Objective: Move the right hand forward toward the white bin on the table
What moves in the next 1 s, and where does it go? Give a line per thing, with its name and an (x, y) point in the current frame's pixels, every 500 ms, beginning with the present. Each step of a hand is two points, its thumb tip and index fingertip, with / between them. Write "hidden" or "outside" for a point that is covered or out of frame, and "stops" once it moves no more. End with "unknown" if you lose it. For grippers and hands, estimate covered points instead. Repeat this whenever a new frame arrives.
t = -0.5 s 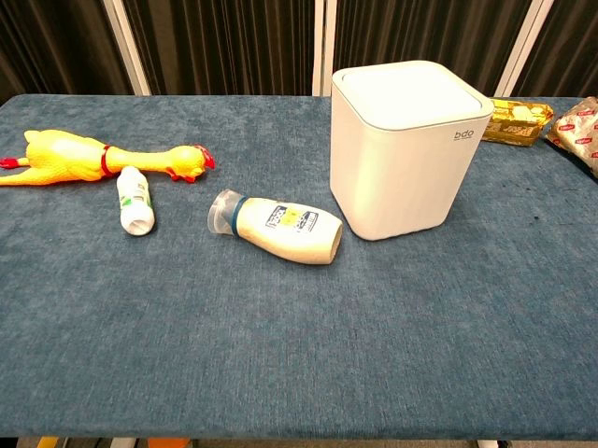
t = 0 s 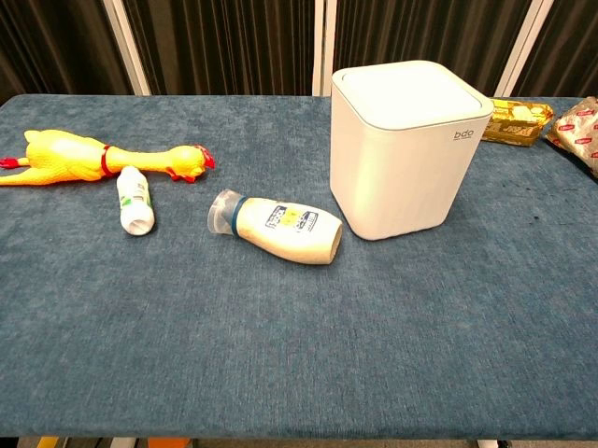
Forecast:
white bin: (406, 147) (406, 147) (392, 146)
right hand: outside (555, 147)/(488, 52) (451, 163)/(406, 109)

